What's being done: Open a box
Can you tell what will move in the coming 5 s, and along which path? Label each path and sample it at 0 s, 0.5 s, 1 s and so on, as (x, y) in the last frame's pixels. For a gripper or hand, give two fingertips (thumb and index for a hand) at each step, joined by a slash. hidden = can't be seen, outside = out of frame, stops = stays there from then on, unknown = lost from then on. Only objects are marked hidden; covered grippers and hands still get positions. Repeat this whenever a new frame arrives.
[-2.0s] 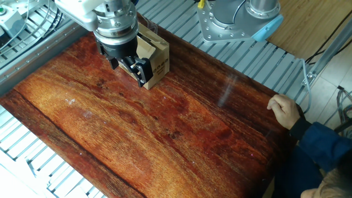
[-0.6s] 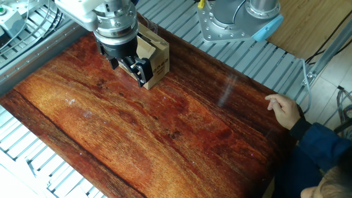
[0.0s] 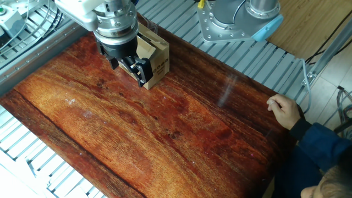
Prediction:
cardboard box: (136, 51) (136, 51) (136, 51) (136, 51) (136, 51) (136, 51) (136, 51) (136, 51) (136, 51) (134, 51) (128, 50)
human hand on the right: (272, 103)/(267, 103) (271, 102)/(267, 103) (271, 102)/(267, 103) (271, 102)/(267, 103) (271, 102)/(267, 103) (271, 102)/(267, 103) (270, 103)/(266, 103) (269, 105)/(265, 104) (187, 82)/(200, 60) (146, 75)/(169, 44) (143, 71)/(159, 37)
human hand on the left: outside outside outside outside outside outside outside outside (272, 194)/(266, 197) (268, 188)/(267, 196) (263, 182)/(266, 194)
gripper: (139, 81)/(115, 65) (139, 81)/(115, 65) (134, 74)/(134, 74) (144, 71)/(144, 71) (140, 64)/(140, 64) (127, 48)/(126, 48) (117, 38)/(117, 38) (117, 36)/(116, 36) (114, 37)/(113, 37) (113, 37)/(112, 37) (110, 39)/(109, 39)

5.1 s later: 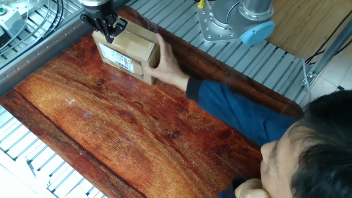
cardboard box: (127, 50) (122, 52) (120, 53) (120, 53) (120, 53) (120, 53) (120, 53) (121, 51) (122, 47) (122, 45) (121, 49)
human hand on the right: (144, 69)/(157, 34) (151, 67)/(158, 33) (173, 75)/(177, 50) (228, 95)/(228, 90) (245, 104)/(244, 100) (262, 113)/(260, 111) (265, 114)/(263, 113) stops
human hand on the left: (262, 182)/(266, 194) (263, 177)/(270, 189) (271, 181)/(275, 190) (283, 195)/(277, 197) outside outside outside outside outside outside outside
gripper: (110, 39)/(110, 39) (113, 38)/(112, 38) (113, 33)/(113, 33) (114, 29)/(113, 29) (112, 29)/(112, 29) (111, 35)/(111, 35) (112, 37)/(112, 37) (115, 30)/(115, 30) (122, 21)/(122, 21) (124, 17)/(124, 17) (122, 26)/(122, 26)

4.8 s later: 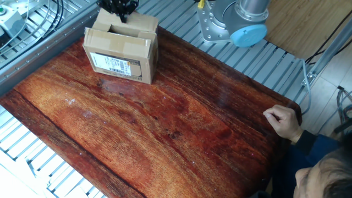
cardboard box: (122, 46) (120, 53) (120, 53) (120, 47) stops
gripper: (124, 20)/(124, 20) (120, 29)/(120, 29) (120, 27)/(120, 27) (122, 20)/(122, 20) (118, 27)/(117, 27) (114, 36)/(114, 36) (114, 39)/(114, 39) (113, 47)/(113, 47) (113, 56)/(112, 56) (115, 63)/(114, 63) (116, 64)/(116, 64)

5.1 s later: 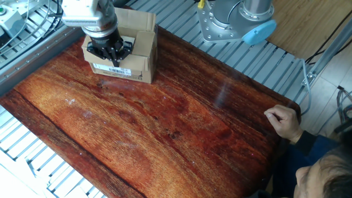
cardboard box: (120, 45) (120, 45) (120, 45) (120, 44) (120, 43) (117, 40) stops
human hand on the right: (267, 114)/(265, 113) (267, 114)/(265, 113) (232, 103)/(227, 83) (152, 70)/(150, 51) (153, 56)/(148, 49) (155, 49)/(149, 38) (171, 66)/(165, 53) (218, 96)/(216, 92) (266, 113)/(263, 111) (270, 115)/(266, 113) (271, 115)/(267, 114)
human hand on the left: outside outside outside (271, 190)/(269, 197) (265, 184)/(269, 195) (263, 181)/(268, 193) (266, 185)/(269, 195) (269, 192)/(266, 197) outside outside outside
gripper: (116, 64)/(116, 64) (113, 54)/(113, 54) (109, 43)/(109, 43) (109, 42)/(108, 42) (106, 43)/(106, 43) (99, 39)/(99, 39) (89, 36)/(88, 36) (74, 35)/(73, 35) (74, 42)/(73, 42) (70, 45)/(70, 45) (78, 50)/(78, 50)

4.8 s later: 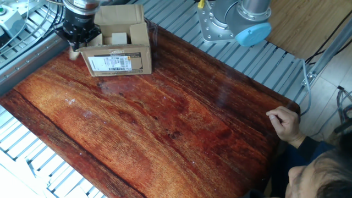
gripper: (75, 48)/(74, 48) (81, 49)/(81, 49) (77, 41)/(77, 41) (95, 36)/(95, 36) (113, 39)/(113, 39) (119, 42)/(119, 42) (127, 45)/(126, 45) (132, 45)/(132, 45) (134, 41)/(134, 41) (137, 36)/(137, 36) (143, 31)/(143, 32)

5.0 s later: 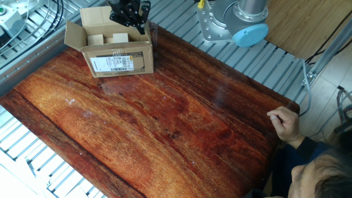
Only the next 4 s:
gripper: (143, 32)/(143, 32) (148, 32)/(148, 32) (151, 32)/(150, 32) (153, 30)/(153, 30) (154, 35)/(154, 35) (153, 41)/(152, 41) (150, 35)/(149, 35) (148, 29)/(147, 29) (152, 38)/(152, 38)

